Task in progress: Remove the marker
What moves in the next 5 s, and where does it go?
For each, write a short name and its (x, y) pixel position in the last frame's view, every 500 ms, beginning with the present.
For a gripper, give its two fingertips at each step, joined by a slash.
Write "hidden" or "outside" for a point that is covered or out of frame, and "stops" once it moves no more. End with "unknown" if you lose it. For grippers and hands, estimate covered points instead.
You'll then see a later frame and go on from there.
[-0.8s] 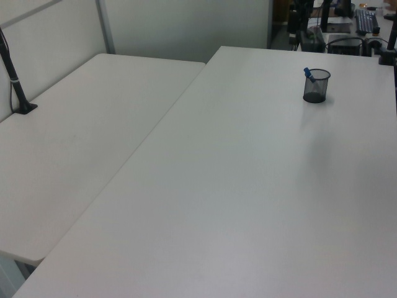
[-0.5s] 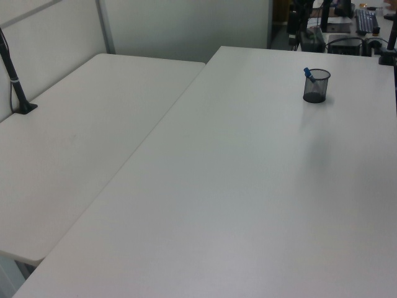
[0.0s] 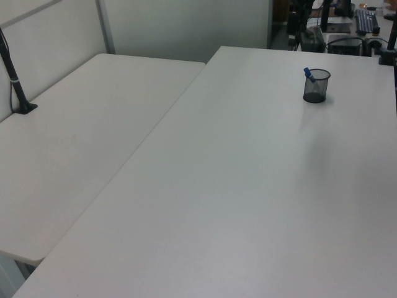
blue and white marker: (315, 84) (315, 84) (315, 84) (315, 84) (315, 84) (315, 84) (315, 84) (316, 82) (317, 75) (322, 49) (319, 40)
gripper: (301, 32)/(292, 45) (306, 29)/(300, 42) (325, 20)/(324, 33) (321, 48)/(318, 62) (308, 64)/(305, 71) (304, 68)/(302, 74) (303, 70)/(302, 72) (304, 70)/(303, 72) (306, 63)/(305, 65) (313, 31)/(312, 32) (306, 20)/(306, 22)

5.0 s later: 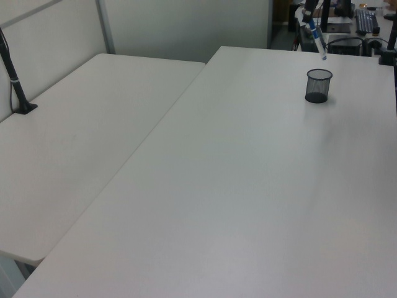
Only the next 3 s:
blue and white marker: (318, 40) (299, 89) (290, 120) (294, 124) (299, 125) (299, 125) (295, 124)
gripper: (305, 22)/(304, 23) (283, 78)/(282, 80) (270, 111)/(268, 113) (262, 120)/(260, 122) (265, 113)/(257, 122) (277, 91)/(269, 102) (293, 43)/(284, 54)

